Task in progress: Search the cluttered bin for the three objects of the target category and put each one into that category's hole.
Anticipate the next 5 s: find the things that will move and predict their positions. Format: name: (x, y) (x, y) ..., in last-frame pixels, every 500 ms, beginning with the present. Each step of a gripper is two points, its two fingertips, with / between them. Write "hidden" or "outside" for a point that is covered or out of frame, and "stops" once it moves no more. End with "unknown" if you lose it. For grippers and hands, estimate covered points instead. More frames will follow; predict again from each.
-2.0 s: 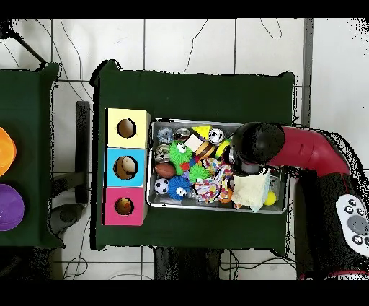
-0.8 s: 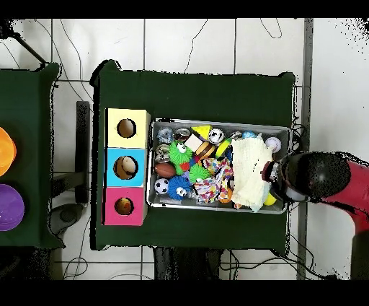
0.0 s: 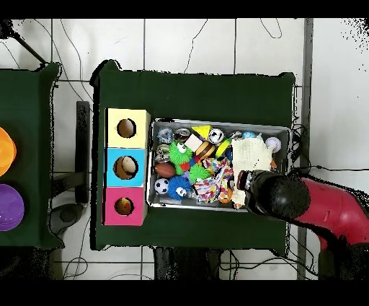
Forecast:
gripper: (251, 177)/(264, 180) (239, 180)/(252, 182) (228, 172)/(241, 173) (219, 164)/(231, 165) (218, 165)/(230, 166) (211, 160)/(222, 160) (202, 157)/(213, 157) (201, 160)/(207, 160) (198, 160)/(198, 160) (194, 158)/(194, 158) (196, 163)/(196, 163)

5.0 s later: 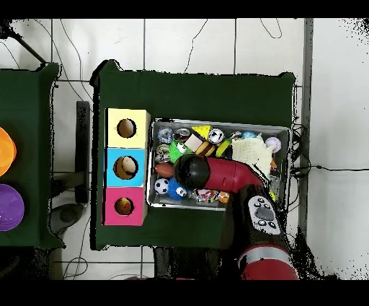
gripper: (196, 163)/(196, 163) (196, 169)/(196, 169) (192, 170)/(192, 170) (192, 167)/(192, 167) (192, 167)/(192, 167) stops

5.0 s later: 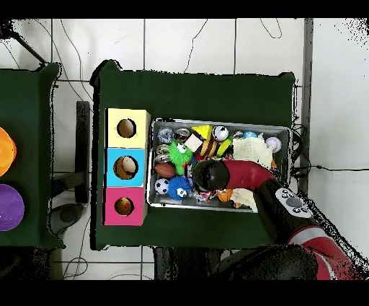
polka-dot cloth: (216, 179) (216, 179) (217, 179) (218, 179) (219, 179) (221, 179) (222, 179) (223, 178) stops
red, blue and green plush toy: (188, 165) (188, 165) (189, 165) (190, 165) (191, 165) (193, 165) (195, 165) (197, 165) (199, 165) (202, 166) (204, 168)
gripper: (194, 169)/(194, 169) (195, 169)/(195, 169) (195, 169)/(195, 169) (197, 169)/(197, 169) (199, 170)/(199, 170) (202, 171)/(202, 171) (208, 172)/(208, 172) (215, 171)/(215, 171) (220, 170)/(220, 170) (227, 169)/(227, 169) (227, 169)/(227, 169)

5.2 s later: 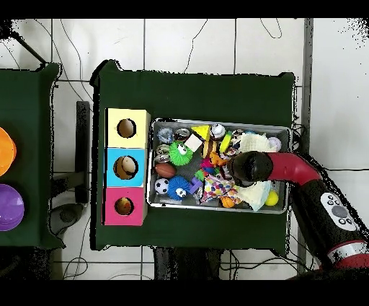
long orange toy brick: (223, 161) (220, 160) (216, 160) hidden (205, 161) (202, 159) hidden hidden (202, 159) (202, 159) hidden
gripper: (227, 169)/(227, 169) (226, 169)/(226, 169) (222, 168)/(222, 168) (196, 156)/(196, 156) (165, 149)/(165, 149) (160, 142)/(160, 142) (164, 152)/(164, 152) (175, 158)/(175, 158) (182, 157)/(182, 157) (183, 159)/(183, 159) (191, 166)/(191, 166)

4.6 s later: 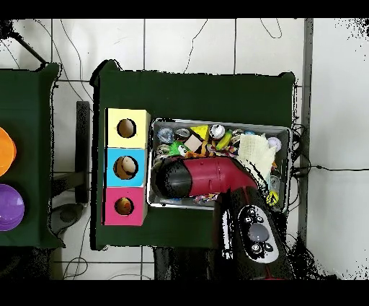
gripper: (184, 162)/(184, 162) (196, 164)/(196, 164) (219, 149)/(220, 149) (234, 137)/(248, 138) (244, 136)/(258, 137) (240, 144)/(252, 144) (237, 148)/(249, 148) (230, 151)/(242, 151) (227, 154)/(238, 153) (231, 153)/(231, 153) (224, 153)/(224, 153)

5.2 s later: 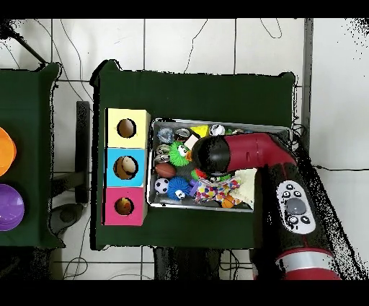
cream cloth: (254, 170) (254, 170) (254, 170) (254, 170) (254, 170) (254, 170) (254, 170) (253, 168) (252, 167) (245, 165) (227, 158)
polka-dot cloth: (221, 177) (221, 177) (221, 177) (221, 177) (221, 177) (221, 177) (221, 177) (221, 176) (221, 176) (219, 177) (212, 178)
gripper: (222, 153)/(222, 153) (198, 159)/(206, 158) (200, 160)/(212, 159) (225, 159)/(238, 159) (248, 162)/(261, 163) (264, 163)/(276, 164) (259, 161)/(270, 162) (251, 158)/(262, 157) (257, 155)/(257, 155) (246, 153)/(246, 153) (220, 150)/(220, 150)

